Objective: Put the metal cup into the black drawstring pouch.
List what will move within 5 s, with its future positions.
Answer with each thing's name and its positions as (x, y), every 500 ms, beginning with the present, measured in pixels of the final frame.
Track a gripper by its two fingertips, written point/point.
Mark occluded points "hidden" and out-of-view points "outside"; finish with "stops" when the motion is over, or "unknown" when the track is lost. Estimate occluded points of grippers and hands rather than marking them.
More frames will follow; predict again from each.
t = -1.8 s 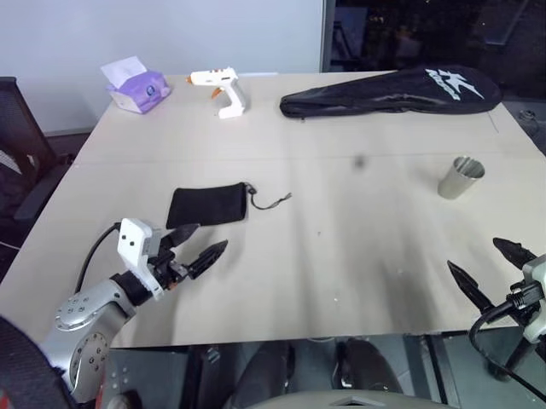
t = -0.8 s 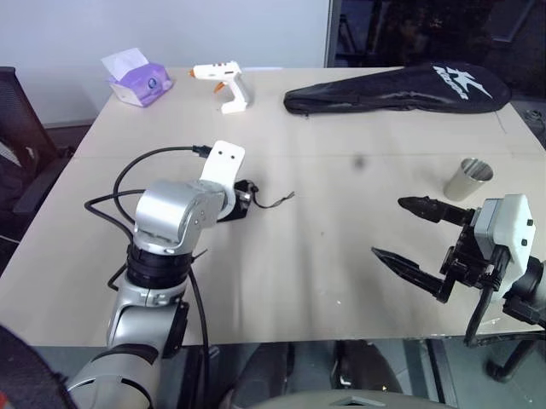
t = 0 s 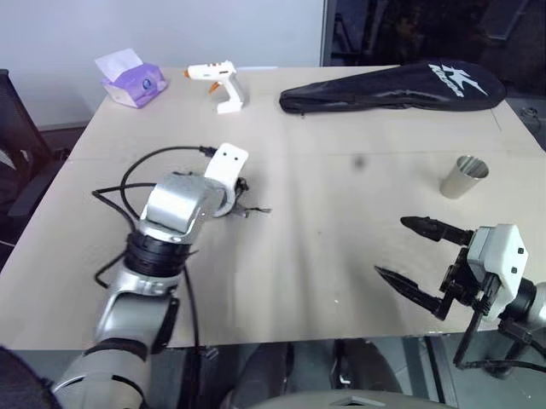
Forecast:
black drawstring pouch: (207, 191) (281, 178) (287, 184) (290, 186) (290, 186) (290, 186) (287, 179) (288, 165) (295, 162) (292, 168) (287, 167)
metal cup: (463, 176) (463, 176) (463, 176) (463, 176) (463, 176) (463, 176) (463, 176) (463, 176) (459, 175) (409, 161) (342, 162)
left gripper: (232, 191)/(236, 194) (285, 191)/(288, 196) (292, 184)/(296, 197) (292, 181)/(297, 198) (292, 188)/(296, 201) (297, 194)/(299, 201) (297, 186)/(299, 190) (298, 166)/(299, 170) (306, 158)/(307, 162) (307, 161)/(308, 165) (310, 163)/(310, 167)
right gripper: (374, 266)/(400, 220) (365, 251)/(398, 216) (366, 249)/(401, 216) (366, 249)/(402, 217) (365, 253)/(401, 220) (363, 254)/(400, 223) (378, 235)/(417, 204) (416, 197)/(449, 169) (442, 182)/(457, 164) (395, 169)/(409, 156) (328, 166)/(342, 157)

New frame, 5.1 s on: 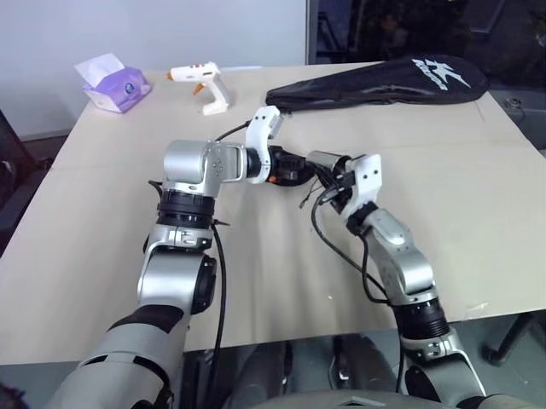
black drawstring pouch: (286, 166) (283, 166) (283, 159) (282, 163) (284, 170) (285, 171) (284, 160) (285, 166) (280, 173) (272, 175) (272, 171)
metal cup: (328, 164) (316, 178) hidden hidden (293, 172) (293, 170) (295, 166) hidden hidden (276, 178) (278, 174)
left gripper: (311, 163)/(311, 167) (311, 164)/(311, 169) (310, 168)/(310, 172) (308, 172)/(308, 176) (300, 164)/(301, 168) (298, 156)/(298, 160) (300, 151)/(301, 155) (304, 153)/(305, 157) (300, 155)/(301, 159) (283, 158)/(284, 162) (278, 150)/(279, 155)
right gripper: (314, 166)/(328, 158) (300, 182)/(315, 171) (287, 178)/(301, 168) (280, 181)/(293, 171) (278, 195)/(294, 173) (290, 184)/(300, 169) (305, 175)/(310, 169) (297, 178)/(302, 173) (277, 174)/(283, 170) (288, 186)/(309, 166) (314, 180)/(322, 172)

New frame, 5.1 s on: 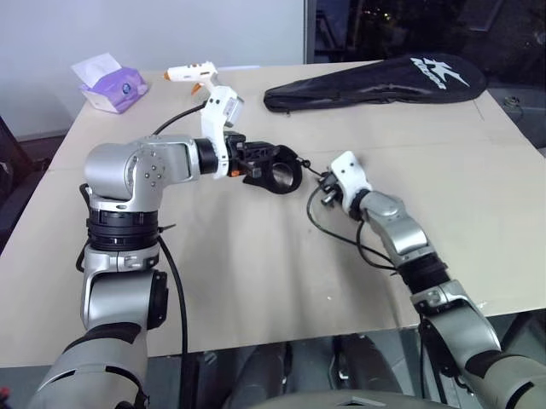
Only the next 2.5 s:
black drawstring pouch: (272, 170) (310, 175) (318, 183) (314, 181) (290, 176) (280, 170)
left gripper: (278, 148)/(279, 153) (317, 143)/(323, 158) (349, 135)/(356, 153) (349, 151)/(351, 155) (303, 180)/(308, 185) (252, 176)/(272, 191)
right gripper: (320, 177)/(323, 174) (349, 130)/(352, 126) (358, 118)/(361, 114) (373, 126)/(377, 122) (408, 172)/(418, 165) (401, 228)/(440, 207)

